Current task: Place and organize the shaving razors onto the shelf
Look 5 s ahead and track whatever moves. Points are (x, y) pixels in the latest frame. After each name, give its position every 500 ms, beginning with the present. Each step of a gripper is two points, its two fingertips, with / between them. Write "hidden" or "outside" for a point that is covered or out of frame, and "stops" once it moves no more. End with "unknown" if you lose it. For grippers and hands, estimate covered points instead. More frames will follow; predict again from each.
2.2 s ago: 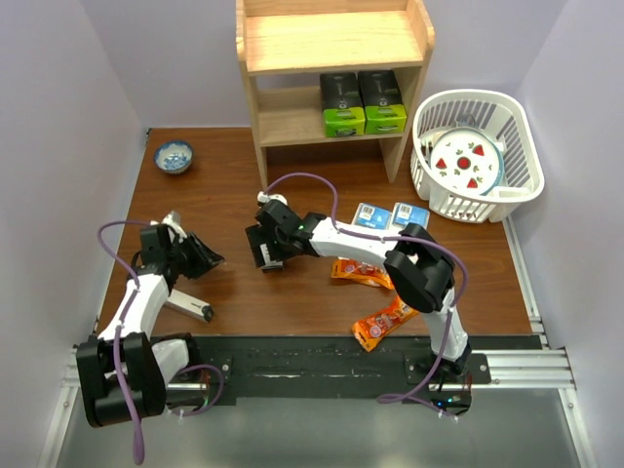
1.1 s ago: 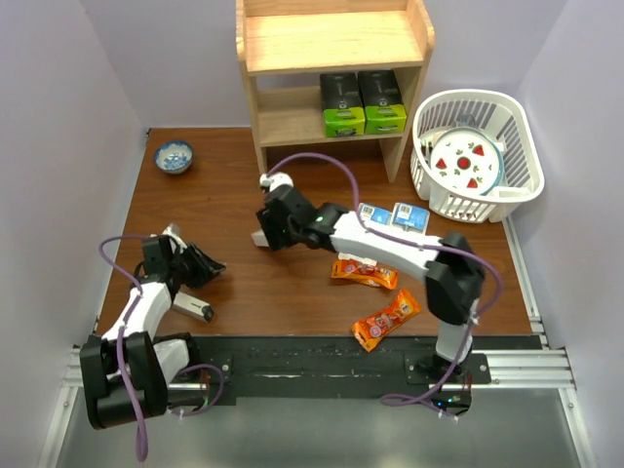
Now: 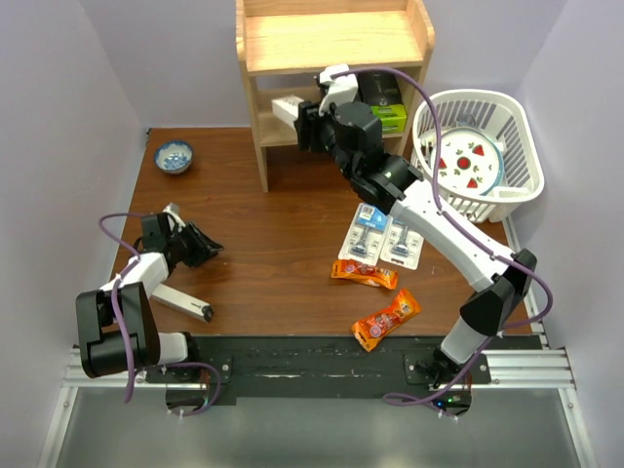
white Harry's razor box: (296, 115) (302, 109) (304, 115) (304, 118) (304, 124) (304, 126) (305, 118) (307, 109) stops
robot's left gripper: (216, 252)/(221, 247) (216, 253)/(221, 248) (217, 258)/(222, 252) (216, 259)/(222, 254) (217, 258)/(222, 252) (218, 257)/(223, 251) (218, 257)/(223, 251) (218, 257)/(224, 251) (183, 224)/(206, 213) (145, 262)/(162, 288) (163, 282)/(165, 313)
robot's right gripper: (298, 121)/(320, 115) (294, 123)/(315, 119) (294, 125)/(316, 123) (292, 124)/(322, 122) (305, 142)/(309, 141) (299, 164)/(299, 164) (302, 143)/(302, 143) (302, 139)/(302, 139) (309, 172)/(336, 154) (309, 196)/(334, 175) (308, 201)/(332, 180)

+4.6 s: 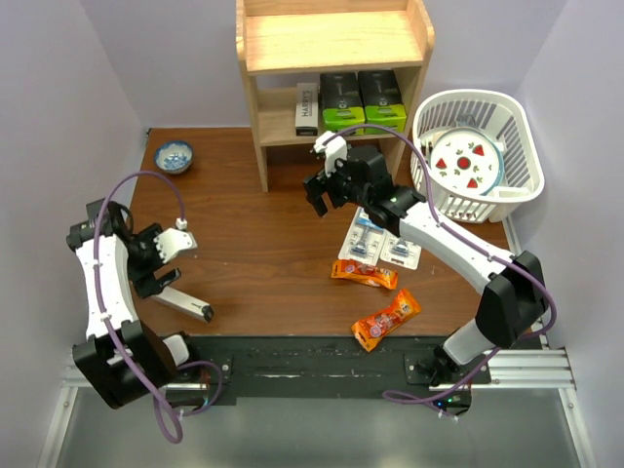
white Harry's razor box: (183, 303) (188, 289) (195, 271) (227, 270) (247, 261) (250, 246) (250, 245) (265, 235) (284, 223) stops
robot's left gripper: (149, 261)/(161, 291) (170, 282)/(170, 312) (192, 265)/(193, 274) (232, 267)/(231, 275) (237, 233)/(243, 253) (208, 215)/(232, 230) (182, 228)/(207, 219) (199, 240)/(218, 227) (228, 244)/(247, 237) (220, 230)/(241, 227) (208, 235)/(230, 231)
robot's right gripper: (308, 197)/(332, 176) (309, 202)/(333, 181) (307, 201)/(330, 180) (312, 217)/(335, 196) (308, 223)/(329, 201) (271, 260)/(284, 234) (261, 256)/(277, 234) (277, 241)/(286, 236) (287, 233)/(310, 240) (278, 240)/(307, 230) (286, 248)/(313, 234)

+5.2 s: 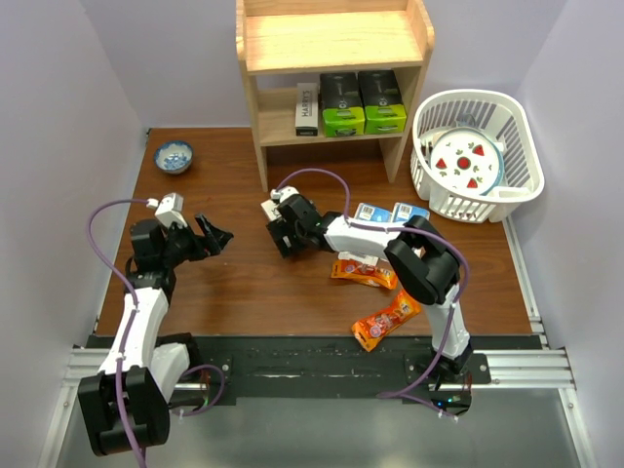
white Harry's razor box: (282, 226) (280, 226) (283, 182) (286, 139) (280, 124) (276, 122) (275, 128) (276, 129) (276, 129) (276, 128) (278, 117)
robot's right gripper: (284, 247)/(309, 232) (285, 249)/(300, 239) (284, 203)/(302, 196) (280, 171)/(300, 169) (271, 155)/(291, 153) (267, 146)/(288, 144) (263, 140)/(291, 139) (277, 143)/(305, 135) (268, 157)/(293, 135) (270, 156)/(290, 133) (273, 146)/(284, 129)

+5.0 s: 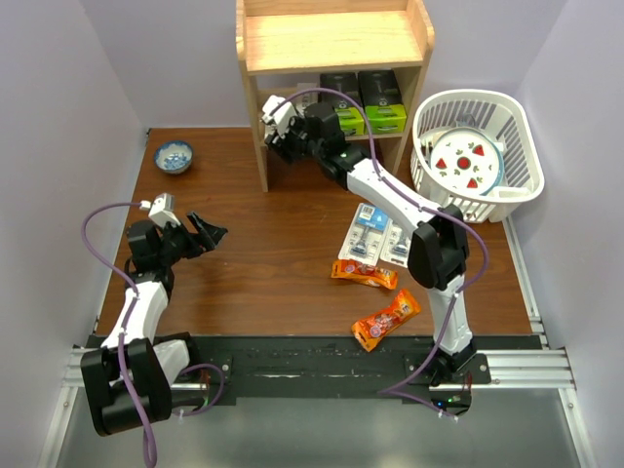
white Harry's razor box: (278, 117) (279, 113) (280, 111) (280, 111) (280, 111) (280, 111) (281, 111) (284, 109) stops
robot's right gripper: (273, 146)/(284, 129) (270, 140)/(281, 124) (273, 136)/(284, 119) (283, 131)/(307, 109) (295, 121)/(319, 110) (289, 121)/(312, 110) (263, 123)/(286, 108) (265, 128)/(285, 114) (274, 125)/(288, 117) (269, 128)/(293, 116) (304, 118)/(340, 98)

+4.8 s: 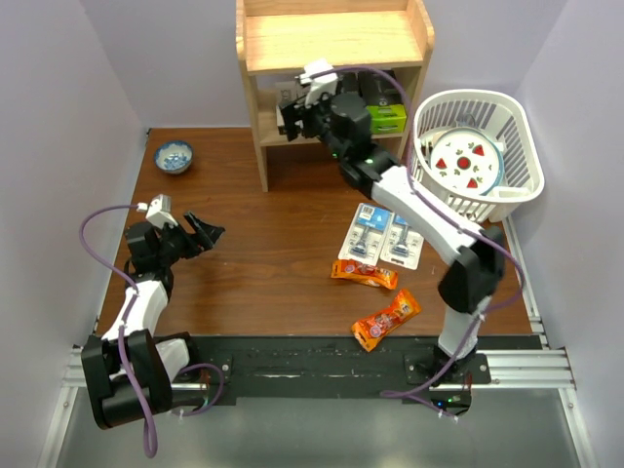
orange razor pack: (365, 273) (365, 273) (365, 273) (362, 269) (343, 256) (337, 253) (330, 243) (332, 208) (341, 132) (314, 59) (295, 25)
robot's left gripper: (203, 236)/(222, 229) (238, 240)/(256, 241) (278, 244)/(294, 251) (277, 234)/(293, 247) (295, 223)/(302, 239) (310, 231)/(312, 247) (317, 244)/(320, 255) (319, 246)/(319, 246) (329, 156)/(329, 156) (320, 49)/(320, 49) (294, 41)/(294, 41)
robot's right gripper: (283, 111)/(316, 94) (352, 212)/(381, 192) (367, 266)/(386, 240) (368, 270)/(370, 264) (355, 249)/(355, 249) (345, 245)/(345, 245) (334, 238)/(334, 238) (360, 212)/(362, 190) (376, 205)/(389, 185) (369, 197)/(383, 181) (367, 198)/(382, 183)

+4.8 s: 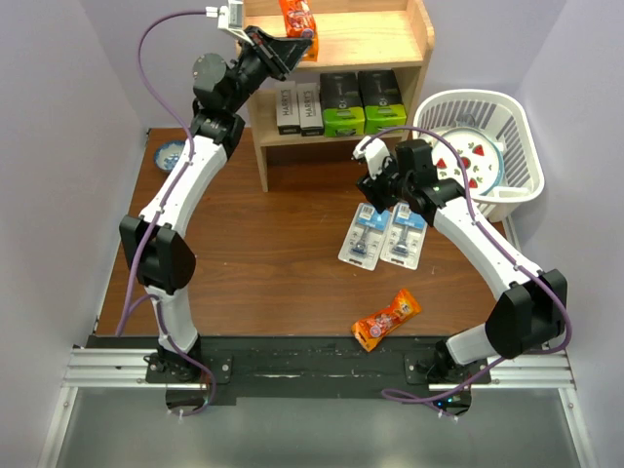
orange razor pack: (298, 20) (292, 32) (288, 44) (287, 50) (282, 45) (270, 44) (265, 44) (263, 44) (263, 44) (262, 42) (263, 38)
robot's left gripper: (309, 38)/(309, 38) (295, 47)/(297, 46) (295, 52)/(300, 52) (293, 69)/(297, 68) (291, 66)/(291, 66) (282, 58)/(282, 58) (272, 61)/(274, 58) (266, 68)/(271, 63) (267, 78)/(268, 76) (266, 67)/(266, 67) (266, 63)/(267, 61)

